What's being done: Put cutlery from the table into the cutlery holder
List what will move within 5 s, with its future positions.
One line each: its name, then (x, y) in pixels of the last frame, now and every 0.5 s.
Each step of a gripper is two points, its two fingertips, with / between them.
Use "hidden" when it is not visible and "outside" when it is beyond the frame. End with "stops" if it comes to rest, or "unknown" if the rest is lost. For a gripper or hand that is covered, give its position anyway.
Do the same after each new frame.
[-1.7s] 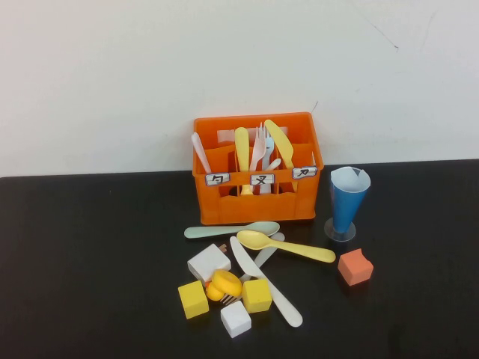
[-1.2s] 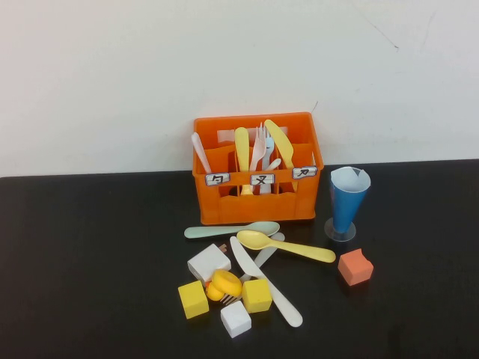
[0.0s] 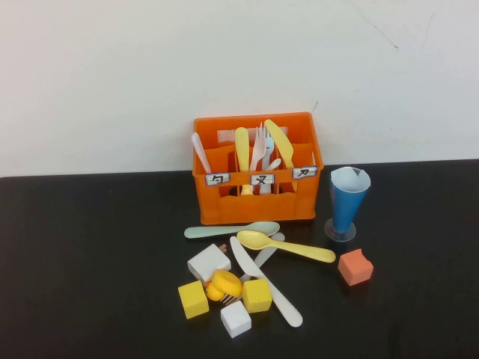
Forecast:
yellow plastic spoon: (284, 246) (284, 246) (284, 246) (284, 246) (284, 246) (284, 246) (284, 246) (284, 246) (284, 247) (290, 268) (222, 240)
robot's right gripper: outside outside outside (422, 260)/(422, 260) (332, 250)/(333, 247) (290, 256)/(292, 231) (281, 264)/(285, 241) (285, 254)/(291, 232) (286, 267)/(292, 245) (291, 279)/(294, 271) (227, 256)/(234, 249)

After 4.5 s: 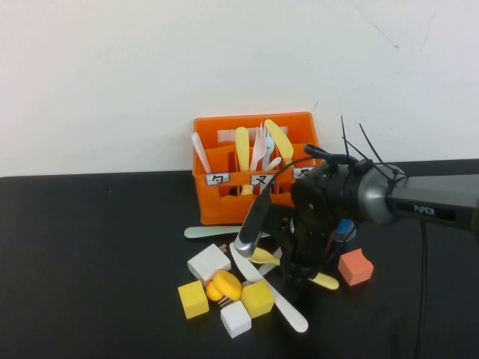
yellow plastic spoon: (290, 268) (222, 240) (227, 114) (220, 93) (210, 115) hidden (233, 165) stops
robot's right gripper: (291, 279)/(294, 271) (227, 256)/(234, 249) (228, 128)/(239, 124) (214, 110)/(224, 107) (201, 132)/(211, 129) (194, 143)/(213, 137) (247, 86)/(248, 85) (412, 180)/(412, 180) outside outside outside

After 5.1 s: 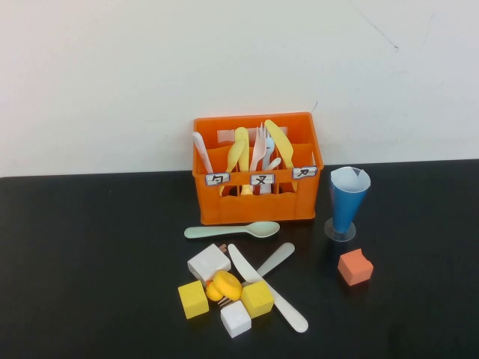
robot's left gripper: outside outside outside outside outside outside (1, 318)/(1, 318) (99, 245)/(99, 245) (220, 277)/(222, 289) (275, 273)/(273, 296) (299, 298)/(296, 319)

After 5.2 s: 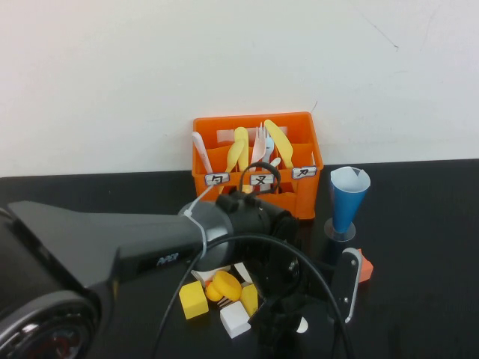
white plastic knife: (267, 288) (264, 290) (261, 304) (259, 326) (260, 327) (267, 309) (300, 229) (302, 173) (303, 117) (279, 99) (287, 101)
grey plastic fork: (257, 275) (257, 275) (250, 283) (239, 295) stops
yellow rubber duck: (224, 286) (224, 286) (214, 305) (198, 336) (197, 339) stops
yellow cube: (257, 299) (256, 301) (253, 316) (251, 340) (250, 344) stops
yellow cube: (193, 299) (193, 299) (189, 301) (181, 305) stops
white cube: (236, 319) (235, 320) (231, 332) (224, 353) (222, 357) stops
white charger plug: (209, 263) (207, 264) (202, 267) (195, 271) stops
robot's left gripper: (297, 308)/(293, 328) (290, 305)/(286, 325) (291, 310)/(288, 328) (290, 333)/(292, 344) (290, 325)/(293, 352) (289, 323)/(290, 333) (336, 214)/(340, 225) (354, 170)/(361, 180) (313, 81)/(323, 85) (279, 67)/(288, 72) (297, 71)/(306, 77)

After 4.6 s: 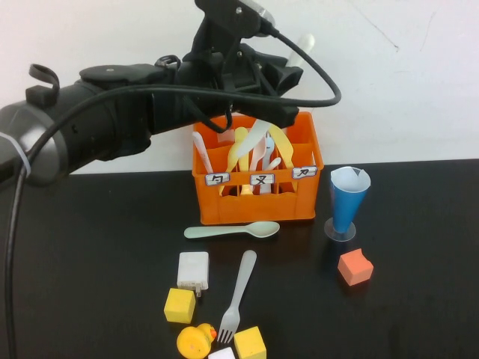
white plastic knife: (275, 98) (290, 102) (324, 127) (337, 177) (309, 192) (300, 126) (297, 42) (297, 90) (297, 130) (305, 159) (308, 170)
robot's left gripper: (285, 68)/(294, 74) (301, 72)/(310, 78) (340, 92)/(348, 100) (366, 162)/(370, 175) (333, 179)/(338, 190) (273, 107)/(283, 111) (293, 11)/(304, 12) (289, 80)/(297, 82) (296, 81)/(309, 85) (297, 52)/(305, 55) (267, 60)/(268, 60)

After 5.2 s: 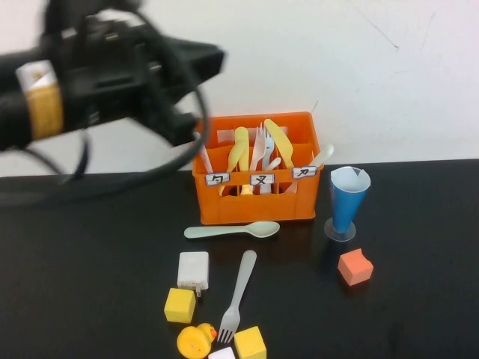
robot's left gripper: (214, 59)/(214, 59) (80, 141)/(80, 141) outside outside outside outside outside stops

